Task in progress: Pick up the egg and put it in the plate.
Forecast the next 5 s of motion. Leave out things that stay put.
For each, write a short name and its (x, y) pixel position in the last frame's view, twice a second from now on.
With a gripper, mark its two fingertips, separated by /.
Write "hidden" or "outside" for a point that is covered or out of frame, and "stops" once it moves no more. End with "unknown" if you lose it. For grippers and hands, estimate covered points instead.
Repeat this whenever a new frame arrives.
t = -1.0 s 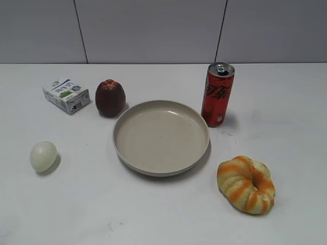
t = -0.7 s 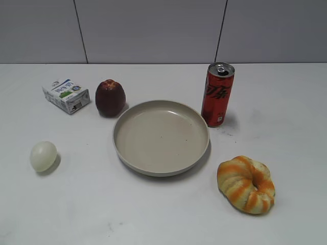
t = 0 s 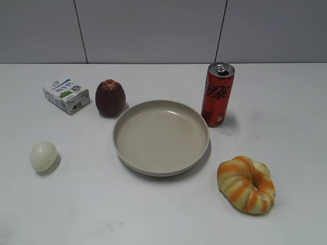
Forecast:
white egg: (43, 156) (43, 156) (43, 156) (58, 138) (72, 120) (118, 103) (160, 127) (163, 135) stops
robot's left gripper: outside outside (14, 142)/(47, 147) (35, 160)/(63, 165) (36, 155)/(56, 159) (119, 100)/(135, 109) (160, 127)/(175, 138) (149, 119)/(172, 134) (45, 82)/(72, 89) outside outside

